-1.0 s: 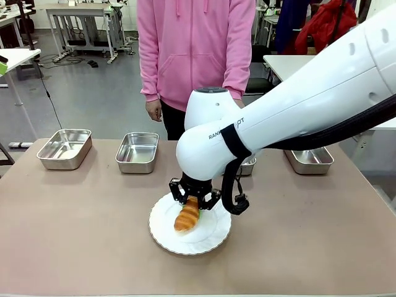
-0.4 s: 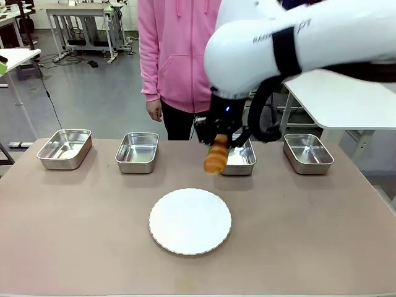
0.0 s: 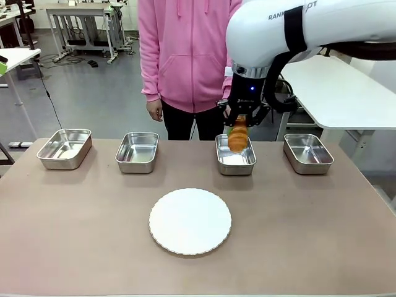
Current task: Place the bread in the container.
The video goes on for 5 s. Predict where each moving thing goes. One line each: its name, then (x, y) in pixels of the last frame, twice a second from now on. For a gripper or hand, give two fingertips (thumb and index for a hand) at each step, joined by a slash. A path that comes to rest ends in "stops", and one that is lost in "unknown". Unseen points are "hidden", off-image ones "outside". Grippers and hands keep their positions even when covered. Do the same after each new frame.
golden croissant bread: (238, 135) (244, 134) (243, 136) (243, 140) (240, 145) (237, 150) (235, 152) (234, 154) stops
robot's right gripper: (243, 138)/(229, 137) (247, 136)/(236, 136) (245, 137)/(234, 137) (245, 142)/(235, 142) (242, 148)/(232, 148) (244, 148)/(228, 149) (246, 145)/(225, 146) (246, 144)/(224, 145) (246, 144)/(224, 145) (245, 142)/(222, 143) (258, 134)/(233, 138)

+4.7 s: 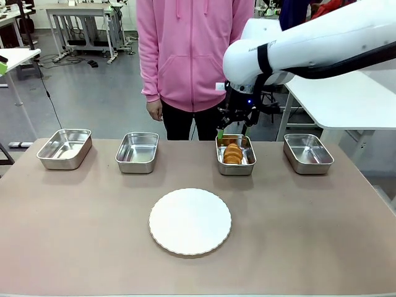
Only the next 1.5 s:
human hand on the right: (226, 107)/(230, 111) (225, 110)/(228, 114) (225, 112)/(227, 116) (224, 115)/(225, 118)
robot's right gripper: (244, 135)/(221, 137) (273, 143)/(246, 149) (293, 164)/(267, 172) (293, 164)/(267, 172)

